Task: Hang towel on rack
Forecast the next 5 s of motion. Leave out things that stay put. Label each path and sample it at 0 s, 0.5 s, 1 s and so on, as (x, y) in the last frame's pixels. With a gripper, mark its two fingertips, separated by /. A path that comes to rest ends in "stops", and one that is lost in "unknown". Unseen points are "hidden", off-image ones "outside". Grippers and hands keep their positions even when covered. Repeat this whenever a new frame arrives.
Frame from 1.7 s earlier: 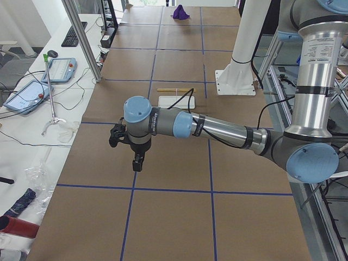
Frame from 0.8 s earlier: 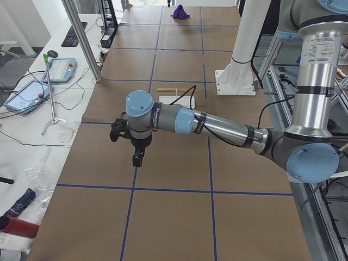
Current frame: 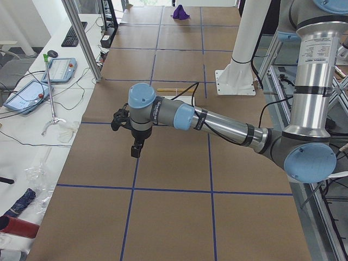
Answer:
purple towel: (180, 14) (180, 14) (180, 14) (180, 14) (179, 13) (177, 11) (175, 10) (175, 13) (175, 17) (176, 25) (178, 31)
robot's left gripper: (138, 156)/(145, 139) (137, 155)/(145, 138) (137, 155)/(145, 138) (138, 155)/(145, 138) (138, 155)/(146, 138) (140, 143)/(147, 127) (146, 127)/(150, 112) (153, 109)/(153, 94) (159, 88)/(156, 74) (166, 71)/(160, 58) (171, 59)/(162, 48)
robot's right gripper: (175, 8)/(174, 4) (180, 8)/(179, 4) (181, 9)/(182, 4) (181, 10)/(182, 6) (181, 9)/(181, 8) (176, 7)/(176, 7) (176, 4)/(176, 4) (176, 3)/(176, 3) (175, 8)/(175, 8) (175, 16)/(175, 16) (178, 26)/(178, 26)

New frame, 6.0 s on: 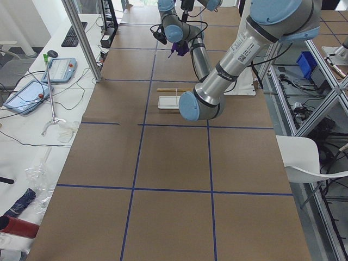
purple towel: (181, 44) (181, 44) (182, 44) (182, 44) (182, 45) (180, 50) (178, 56) (178, 65) (180, 73) (181, 80) (180, 83)
robot's left gripper: (179, 47)/(169, 40) (180, 45)/(170, 38) (181, 46)/(172, 40) (178, 43)/(176, 42) (178, 42)/(178, 42) (178, 41)/(178, 41) (177, 47)/(177, 46) (177, 55)/(177, 54) (181, 64)/(181, 64) (179, 72)/(179, 72) (178, 79)/(178, 79)
robot's right gripper: (182, 33)/(182, 33) (183, 33)/(183, 33) (183, 33)/(183, 33) (184, 33)/(184, 33) (183, 33)/(183, 34) (184, 30)/(183, 33) (180, 28)/(180, 30) (177, 26)/(177, 28) (175, 25)/(176, 27) stops

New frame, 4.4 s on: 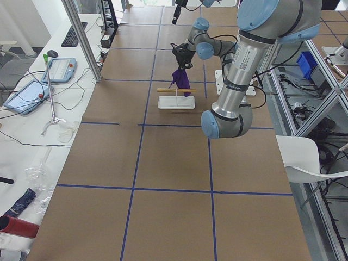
purple towel: (182, 80) (180, 83) (178, 86) (178, 88) (177, 90) (176, 91) stops
robot's left gripper: (179, 71)/(179, 71) (178, 79)/(178, 79) (177, 83)/(176, 83) (174, 87)/(174, 87) (174, 93)/(174, 93) (174, 96)/(174, 96) (174, 98)/(174, 98) (176, 100)/(174, 99) (179, 102)/(171, 94) (163, 96)/(157, 86) (142, 107)/(145, 95)
robot's right gripper: (174, 25)/(174, 26) (173, 25)/(174, 25) (173, 25)/(173, 25) (173, 25)/(173, 25) (173, 25)/(173, 25) (173, 24)/(173, 25) (172, 24)/(173, 24) (172, 23)/(173, 23) (172, 22)/(173, 22) (169, 18)/(170, 17) (166, 14)/(165, 10)

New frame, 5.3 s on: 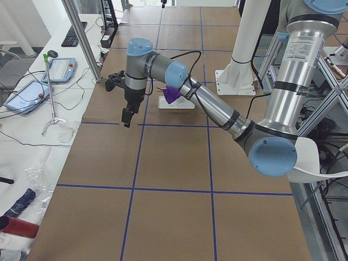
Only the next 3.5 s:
robot's left gripper: (127, 127)/(136, 114) (129, 171)/(140, 155) (154, 191)/(161, 172) (153, 188)/(161, 170) stops

